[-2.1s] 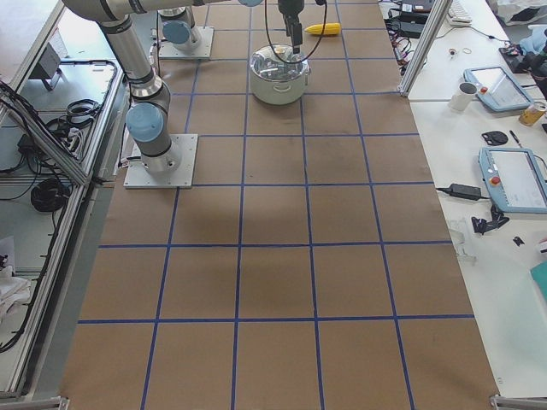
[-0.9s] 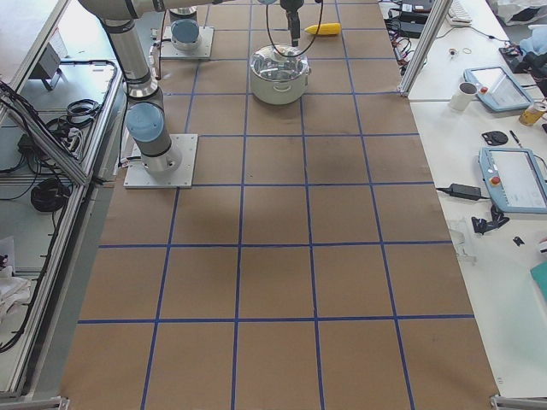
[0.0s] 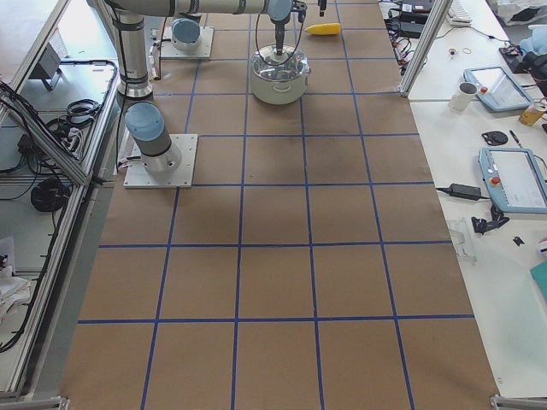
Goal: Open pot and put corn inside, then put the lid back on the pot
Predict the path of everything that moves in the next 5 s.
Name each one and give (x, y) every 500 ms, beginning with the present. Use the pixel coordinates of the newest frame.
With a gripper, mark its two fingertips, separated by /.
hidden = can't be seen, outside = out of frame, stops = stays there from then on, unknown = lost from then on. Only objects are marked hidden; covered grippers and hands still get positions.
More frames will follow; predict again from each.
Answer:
glass pot lid: (279, 62) (279, 62) (279, 62) (279, 62) (279, 62) (284, 61) (290, 59) (293, 72) (296, 94) (297, 106) (297, 106)
yellow corn cob: (323, 29) (323, 29) (323, 29) (323, 27) (325, 19) (323, 13) (322, 6) (309, 16) (291, 33) (280, 49) (278, 61)
robot's left gripper: (317, 4)/(319, 13) (319, 15)/(321, 25) (318, 22)/(320, 31) (318, 27)/(319, 33) (319, 23)/(320, 28) (317, 12)/(318, 16) (314, 9)/(316, 12) (303, 12)/(306, 16) (294, 30)/(296, 34) (281, 47)/(283, 52) (277, 62)/(279, 67)
robot's right gripper: (281, 39)/(280, 53) (279, 45)/(279, 58) (280, 48)/(279, 59) (280, 50)/(279, 59) (280, 51)/(280, 59) (283, 45)/(283, 53) (291, 43)/(292, 51) (296, 64)/(299, 73) (298, 87)/(302, 97) stops

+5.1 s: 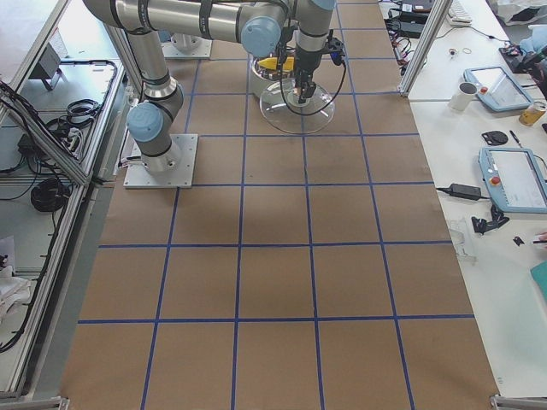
glass pot lid: (297, 106) (297, 106) (296, 101) (293, 85) (291, 68) (287, 56) (282, 50) (281, 55) (279, 58) stops
robot's left gripper: (277, 64)/(278, 69) (276, 68)/(277, 73) (277, 61)/(278, 73) (284, 38)/(287, 50) outside/(301, 11) outside outside stops
robot's right gripper: (298, 91)/(302, 101) (298, 90)/(301, 101) (297, 90)/(301, 101) (298, 87)/(301, 98) (296, 63)/(298, 72) (287, 42)/(288, 50) (282, 40)/(282, 47) (281, 44)/(281, 52) (279, 49)/(279, 56) stops

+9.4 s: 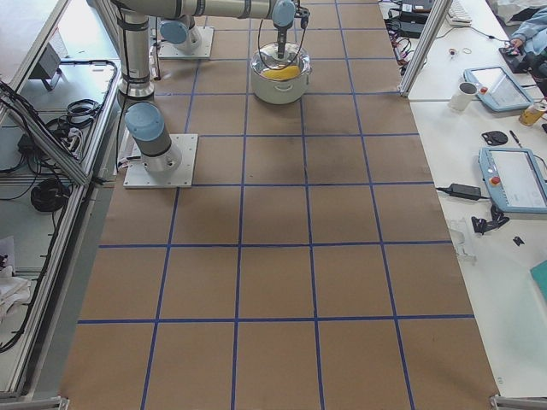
robot's right gripper: (281, 50)/(281, 58) (280, 51)/(280, 58) (280, 51)/(280, 58) (280, 50)/(280, 58) (288, 38)/(289, 52) (290, 38)/(296, 53) (287, 40)/(295, 56) stops

